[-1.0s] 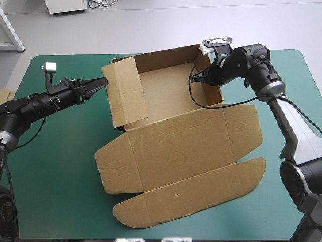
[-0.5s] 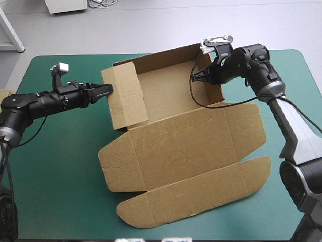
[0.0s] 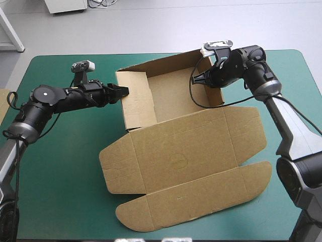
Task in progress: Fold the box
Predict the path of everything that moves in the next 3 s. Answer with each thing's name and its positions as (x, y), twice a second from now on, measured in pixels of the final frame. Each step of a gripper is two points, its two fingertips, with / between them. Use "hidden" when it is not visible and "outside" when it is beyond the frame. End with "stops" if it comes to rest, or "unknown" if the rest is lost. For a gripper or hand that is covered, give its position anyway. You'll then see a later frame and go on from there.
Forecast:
brown cardboard box: (184, 141) (175, 143) (168, 146) (166, 150) (165, 155) stops
left gripper: (128, 90)/(129, 93) (130, 96)/(129, 99) (129, 102)/(128, 105) (127, 106)/(126, 109) (126, 109)/(125, 112) (127, 112)/(126, 115) (127, 100)/(126, 104)
right gripper: (205, 82)/(206, 85) (201, 87)/(202, 90) (198, 92)/(199, 95) (197, 97)/(198, 100) (196, 103)/(197, 106) (195, 107)/(196, 110) (193, 96)/(194, 99)

